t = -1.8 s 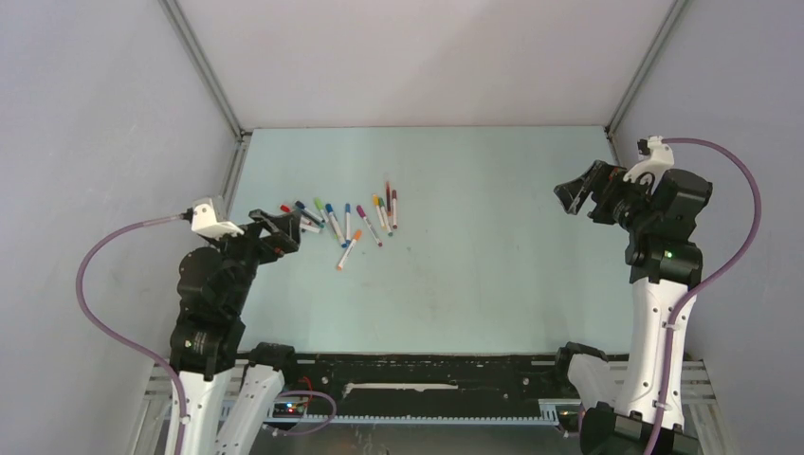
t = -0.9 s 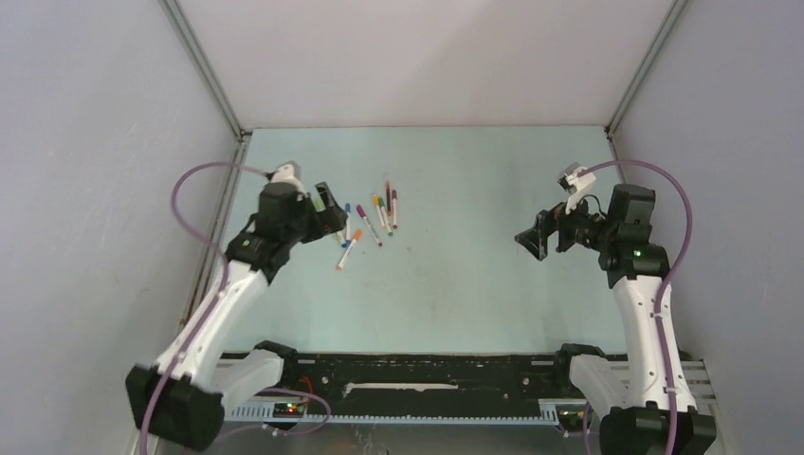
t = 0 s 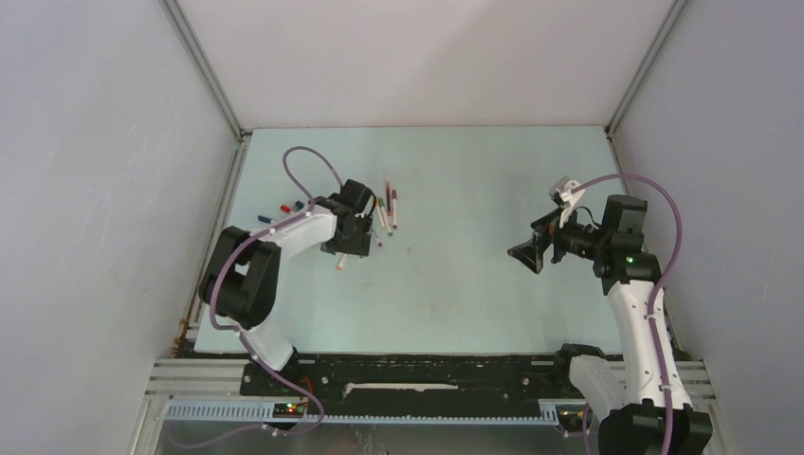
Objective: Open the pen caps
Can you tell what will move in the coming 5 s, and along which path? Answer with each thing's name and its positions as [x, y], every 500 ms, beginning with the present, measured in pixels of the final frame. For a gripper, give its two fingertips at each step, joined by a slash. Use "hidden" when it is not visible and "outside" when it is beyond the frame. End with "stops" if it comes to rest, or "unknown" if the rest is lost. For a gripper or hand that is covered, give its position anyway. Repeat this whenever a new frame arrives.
white marker with orange tip: [347, 253] [347, 253] [352, 253] [374, 247] [396, 242] [418, 237] [440, 232] [462, 226] [468, 223] [474, 227] [476, 244]
orange pen cap: hidden hidden hidden hidden hidden [417, 213] [438, 208] [458, 204] [465, 200] [471, 204] [471, 221]
robot's left gripper: [336, 252]/[360, 254] [342, 252]/[358, 253] [351, 255]/[358, 255] [359, 259]/[361, 259] [379, 257]/[381, 257] [431, 243]/[432, 243] [463, 230]/[465, 231] [470, 232]/[471, 232] [470, 230]/[472, 231] [460, 226]/[479, 233] [435, 213]/[454, 228]
robot's right gripper: [509, 249]/[530, 225] [510, 249]/[530, 225] [510, 249]/[530, 225] [509, 252]/[527, 226] [500, 276]/[508, 243] [485, 273]/[486, 246] [474, 252]/[477, 239] [468, 251]/[470, 242] [464, 250]/[465, 247] [471, 251]/[471, 251] [474, 266]/[474, 265]

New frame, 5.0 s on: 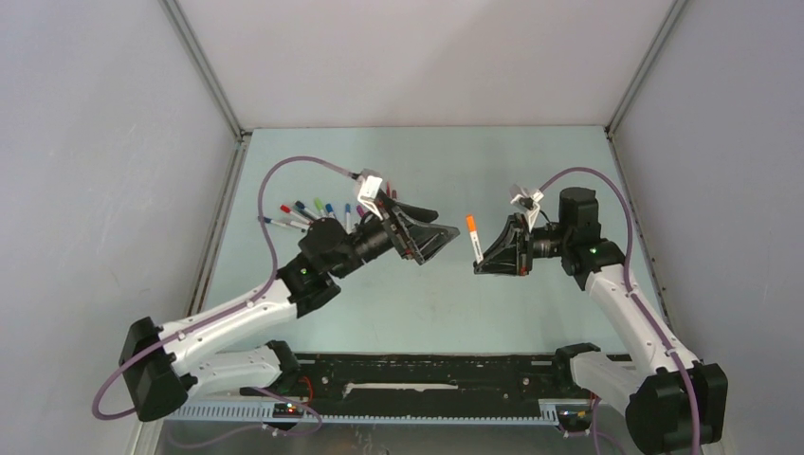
white marker with orange tip: [476, 245] [475, 248] [480, 245] [485, 241] [492, 246] [492, 249] [492, 249] [490, 248] [477, 241] [475, 252] [488, 216]
robot's left gripper: [439, 213]/[458, 228] [468, 224]/[482, 234] [480, 233]/[481, 233] [490, 227]/[490, 228] [496, 231]/[496, 231] [486, 216]/[496, 224] [490, 220]/[496, 224] [490, 221]/[491, 221] [471, 205]/[472, 205] [365, 120]/[365, 120] [387, 210]/[387, 210]
robot's right gripper: [473, 267]/[473, 266] [472, 268]/[472, 267] [472, 269]/[472, 265] [476, 265]/[473, 256] [478, 256]/[478, 255] [479, 260]/[478, 259] [478, 260]/[478, 259] [477, 260]/[476, 258] [463, 248]/[462, 247] [461, 265]/[461, 264] [479, 220]/[481, 219]

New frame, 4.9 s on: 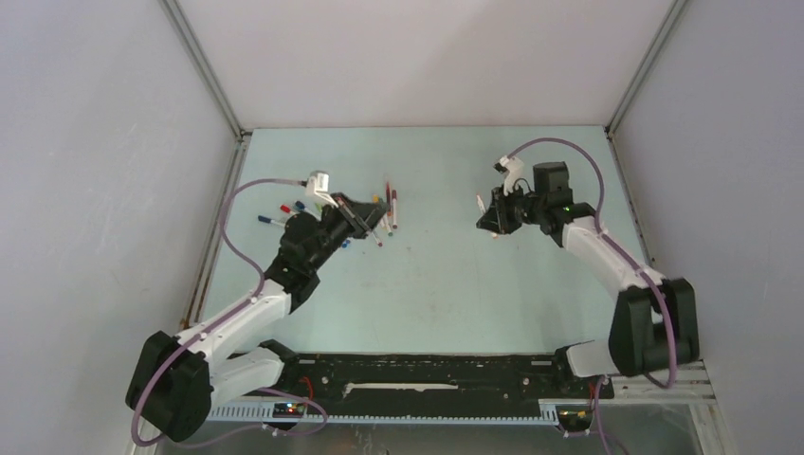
white marker with orange tip: [487, 217] [495, 207] [500, 205] [502, 207] [500, 212] stops
robot's left gripper: [386, 203]/[386, 203] [401, 220]/[402, 220] [420, 215]/[420, 214] [425, 215]/[427, 214] [420, 222]/[428, 221] [412, 204]/[428, 204] [364, 213]/[396, 213] [354, 226]/[384, 216] [364, 229]/[380, 224] [366, 234]/[379, 230] [370, 230]/[374, 228]
robot's right gripper: [478, 223]/[480, 222] [491, 211]/[493, 211] [497, 213]/[499, 213] [498, 216]/[501, 217] [498, 216]/[504, 217] [497, 211]/[506, 212] [502, 213]/[511, 205] [508, 231]/[522, 214] stops

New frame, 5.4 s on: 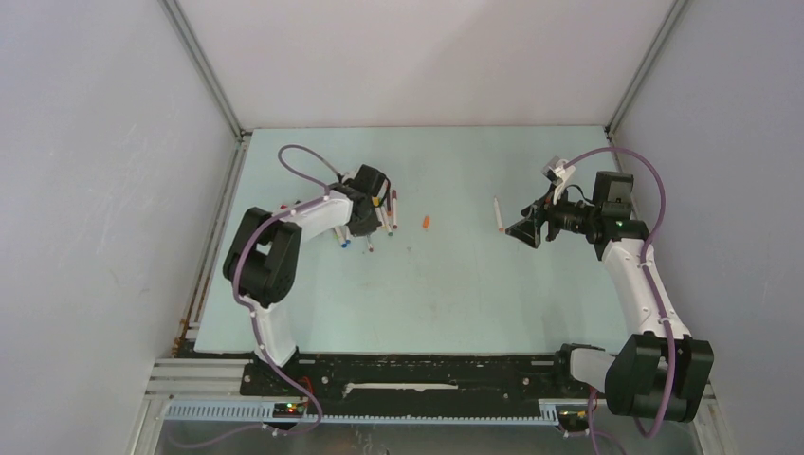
white marker with magenta tip: [367, 233] [385, 229] [413, 225] [444, 221] [454, 221] [451, 231] [449, 239] [447, 244] [451, 252] [455, 260] [448, 265]
magenta pen cap: hidden hidden [410, 198] [443, 193] [452, 195] [446, 205] [442, 214] [440, 220] [444, 228] [450, 236] [414, 178]
robot's left gripper: [366, 232]/[368, 232] [368, 232]/[369, 231] [418, 220]/[419, 220] [451, 226]/[451, 226] [456, 222]/[457, 222] [436, 209]/[453, 212] [430, 210]/[443, 213] [441, 213]/[448, 214] [448, 217]/[449, 218] [458, 227]/[459, 227] [409, 155]/[411, 154]
robot's right gripper: [507, 229]/[521, 212] [502, 231]/[514, 214] [466, 253]/[469, 236] [449, 247]/[455, 238] [446, 242]/[447, 241] [446, 251]/[446, 251] [446, 264]/[446, 264] [444, 268]/[444, 267] [444, 271]/[443, 267] [448, 257]/[448, 257] [433, 266]/[433, 266]

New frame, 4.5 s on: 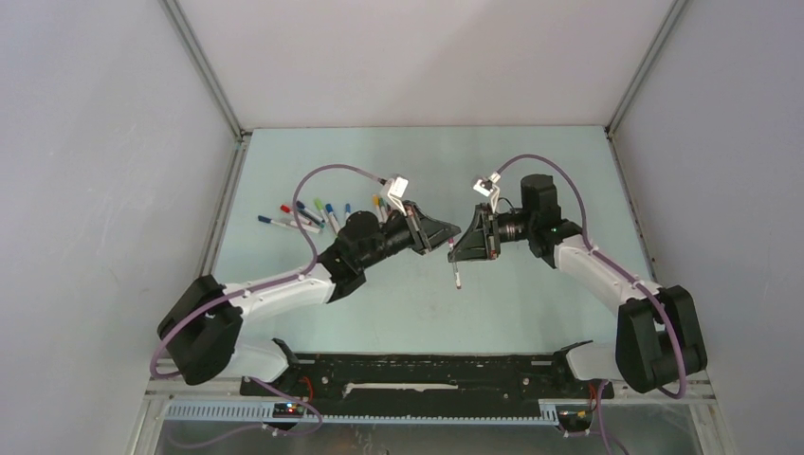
white marker with magenta tip: [455, 260] [447, 265] [466, 246] [498, 230] [508, 224] [509, 224] [513, 225] [514, 219] [514, 215] [505, 217] [504, 217]
magenta pen cap: [450, 236] [411, 173] [399, 155] [436, 208] [438, 225] stops
robot's left gripper: [457, 226]/[458, 227] [400, 142]/[401, 142] [400, 141]/[401, 141] [443, 214]/[445, 214] [439, 224]/[441, 224] [436, 225]/[442, 225] [434, 220]/[445, 222] [398, 208]/[422, 210] [350, 230]/[383, 227] [357, 231]/[389, 227] [362, 235]/[391, 227]
robot's right gripper: [447, 257]/[447, 257] [432, 269]/[432, 269] [460, 246]/[461, 246] [500, 224]/[500, 224] [506, 222]/[506, 222] [507, 221]/[507, 221] [509, 222]/[509, 222] [512, 211]/[513, 211] [511, 213]/[513, 213] [510, 214]/[516, 215] [513, 199]/[520, 199]

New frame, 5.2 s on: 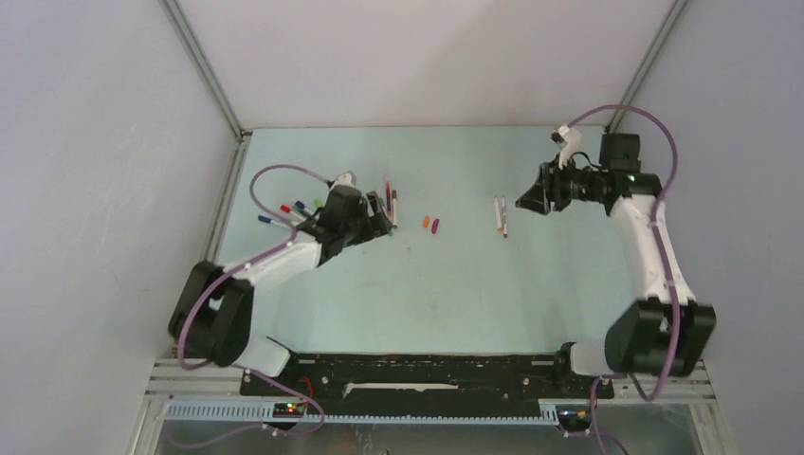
white marker with reddish-brown cap: [394, 209] [394, 209] [394, 209] [394, 209] [394, 209] [394, 209] [393, 209] [394, 209] [424, 207] [457, 215] [474, 219]
robot's left gripper: [364, 233]/[390, 224] [370, 215]/[392, 212] [391, 193]/[402, 192] [395, 205]/[402, 205] [394, 213]/[400, 213] [393, 217]/[399, 218] [395, 220]/[397, 220] [390, 217]/[392, 217] [422, 222]/[424, 222] [458, 234]/[459, 234] [473, 235]/[475, 235]
robot's right gripper: [517, 203]/[526, 196] [515, 225]/[527, 214] [515, 223]/[526, 212] [515, 223]/[526, 212] [515, 223]/[526, 212] [515, 223]/[526, 212] [515, 223]/[526, 212] [508, 227]/[518, 214] [487, 242]/[495, 228] [473, 229]/[478, 216] [469, 225]/[472, 219]

